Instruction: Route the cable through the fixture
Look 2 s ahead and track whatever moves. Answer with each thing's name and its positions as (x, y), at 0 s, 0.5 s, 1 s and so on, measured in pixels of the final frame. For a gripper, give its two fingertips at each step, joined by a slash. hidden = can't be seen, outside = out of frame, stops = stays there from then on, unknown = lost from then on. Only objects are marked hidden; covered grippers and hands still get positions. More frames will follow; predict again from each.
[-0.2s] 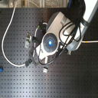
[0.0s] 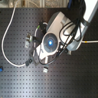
robot's right gripper: (50, 47)/(51, 46) (50, 47)/(51, 47) (55, 48)/(56, 47) (55, 45)/(55, 45) (53, 43)/(53, 43)

